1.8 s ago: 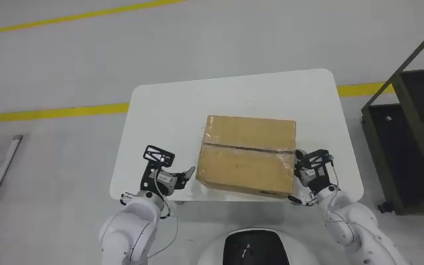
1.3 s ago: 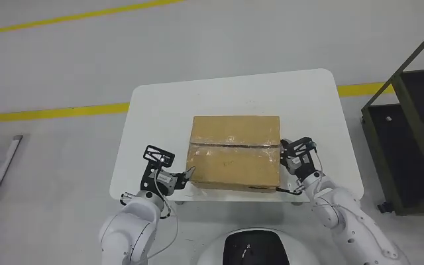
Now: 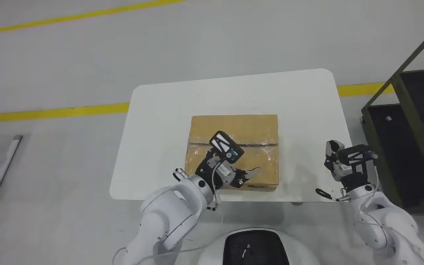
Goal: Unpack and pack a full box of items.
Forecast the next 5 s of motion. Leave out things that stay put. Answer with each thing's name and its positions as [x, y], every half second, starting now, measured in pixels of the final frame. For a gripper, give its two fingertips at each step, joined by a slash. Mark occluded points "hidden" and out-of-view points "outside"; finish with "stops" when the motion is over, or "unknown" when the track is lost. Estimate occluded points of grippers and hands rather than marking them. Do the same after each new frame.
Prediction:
clear tape strip: [233, 144] [233, 144] [233, 144] [233, 144] [233, 144] [231, 144] [219, 142] [185, 136] [158, 129] [147, 129] [144, 134]
robot's left gripper: [222, 136]/[260, 172] [234, 134]/[269, 173] [250, 134]/[277, 172] [247, 135]/[264, 166] [248, 135]/[259, 155] [253, 141]/[254, 143] [237, 129]/[237, 130] [177, 120]/[177, 120] [136, 117]/[137, 118] [123, 122]/[124, 122] [81, 133]/[128, 134]
robot's right gripper: [327, 142]/[328, 142] [326, 145]/[326, 145] [329, 145]/[329, 145] [328, 145]/[329, 145] [329, 145]/[329, 145] [328, 146]/[328, 146] [326, 146]/[327, 146] [321, 146]/[322, 145] stops

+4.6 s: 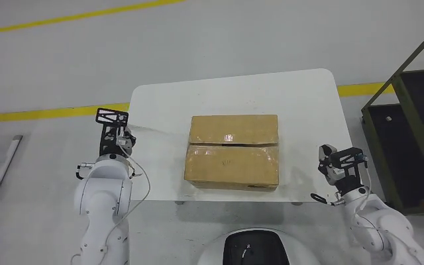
clear tape strip: [146, 130] [143, 135] [142, 131] [141, 127] [141, 125] [146, 131] [158, 139] [170, 146] stops
robot's left gripper: [119, 124]/[126, 125] [75, 135]/[125, 135] [77, 133]/[125, 125] [83, 128]/[130, 121] [76, 127]/[123, 120] [64, 122]/[114, 115] [93, 113]/[143, 117] [202, 123]/[240, 155] [224, 120]/[248, 158] [220, 110]/[235, 146] [224, 114]/[236, 151]
robot's right gripper: [320, 147]/[320, 146] [321, 146]/[321, 146] [320, 144]/[320, 144] [279, 145]/[279, 144] [267, 151]/[268, 150] [268, 149]/[268, 149] [282, 136]/[283, 136] [317, 134]/[317, 134] [328, 139]/[329, 139] [332, 141]/[332, 141] [332, 141]/[333, 141]

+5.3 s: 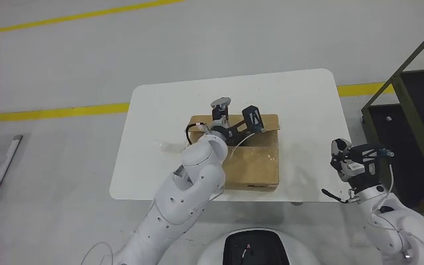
brown cardboard box: [233, 151] [233, 146] [233, 142] stops
robot's left gripper: [221, 96]/[235, 132] [236, 69]/[246, 111] [249, 64]/[250, 105] [249, 62]/[247, 101] [249, 61]/[248, 100] [235, 66]/[251, 106] [197, 102]/[230, 136] [169, 122]/[208, 150] stops
robot's right gripper: [332, 141]/[333, 141] [331, 142]/[331, 142] [336, 144]/[336, 143] [340, 144]/[340, 144] [338, 143]/[339, 143] [338, 140]/[338, 140] [300, 160]/[300, 159] [297, 164]/[297, 164] [275, 151]/[283, 143] [267, 152]/[275, 145] [270, 151]/[279, 143]

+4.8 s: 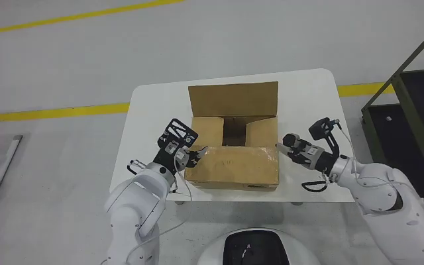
brown cardboard box: [233, 140] [233, 140] [234, 142] [232, 135] [231, 131] [231, 129] [233, 129] [233, 130] [235, 133] [236, 137] [233, 139]
robot's left gripper: [169, 122]/[208, 150] [169, 122]/[208, 150] [169, 122]/[208, 150] [169, 122]/[209, 150] [165, 104]/[211, 134] [174, 108]/[211, 140] [188, 119]/[218, 155] [196, 126]/[223, 165] [200, 137]/[224, 178] [183, 126]/[214, 164] [187, 114]/[222, 148]
robot's right gripper: [274, 147]/[284, 139] [269, 156]/[276, 148] [267, 171]/[271, 164] [268, 163]/[268, 162] [273, 148]/[273, 148] [274, 153]/[274, 152] [275, 152]/[283, 140] [304, 148]/[328, 114] [271, 150]/[277, 144] [266, 165]/[267, 164] [304, 136]/[304, 136]

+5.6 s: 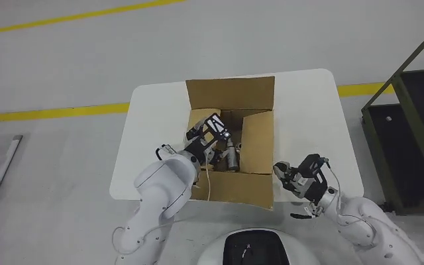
brown cardboard box: [231, 141] [230, 141] [230, 141] [232, 142] [241, 143] stops
clear bottle with blue label: hidden hidden hidden [212, 153] [221, 153] [227, 154] stops
small white spray bottle: [232, 156] [229, 155] [227, 155] [229, 156] [239, 157] [246, 158] [244, 158] stops
small tape roll: [240, 148] [240, 148] [239, 148] [242, 148] [249, 149] [255, 150] stops
robot's left gripper: [199, 118]/[229, 153] [197, 127]/[223, 159] [193, 128]/[216, 156] [203, 139]/[204, 139] [206, 136]/[206, 136] [182, 131]/[211, 145] [152, 128]/[190, 146] [135, 133]/[173, 150] [130, 128]/[169, 146] [135, 99]/[182, 121] [227, 125]/[265, 154]
robot's right gripper: [273, 166]/[273, 166] [284, 139]/[285, 138] [280, 142]/[280, 142] [279, 143]/[280, 143] [287, 140]/[287, 140] [281, 146]/[281, 145] [280, 148]/[280, 148] [280, 149]/[280, 148] [283, 144]/[283, 144] [303, 136]/[303, 136] [313, 139]/[313, 139]

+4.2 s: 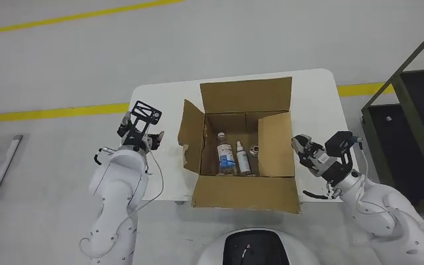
brown cardboard box: [243, 144] [243, 144] [243, 144] [236, 144] [231, 144] [231, 144] [231, 144] [231, 144] [232, 145] [235, 145] [239, 145]
clear bottle with blue label: [225, 155] [225, 155] [225, 155] [216, 154] [209, 153] [209, 153] [212, 153] [209, 154] [212, 155] stops
robot's left gripper: [123, 115]/[165, 135] [179, 105]/[222, 131] [229, 126]/[267, 155] [235, 127]/[272, 157] [246, 139]/[281, 154] [245, 140]/[279, 153] [229, 148]/[257, 144] [241, 157]/[262, 146] [252, 159]/[267, 143] [266, 150]/[280, 135] [295, 166]/[319, 160]
robot's right gripper: [291, 139]/[291, 138] [308, 136]/[309, 136] [311, 142]/[311, 142] [285, 154]/[286, 154] [278, 154]/[278, 154] [291, 154]/[291, 154] [292, 156]/[292, 156] [290, 158]/[290, 158] [283, 157]/[283, 157] [305, 146]/[327, 142] [342, 131]/[349, 139]

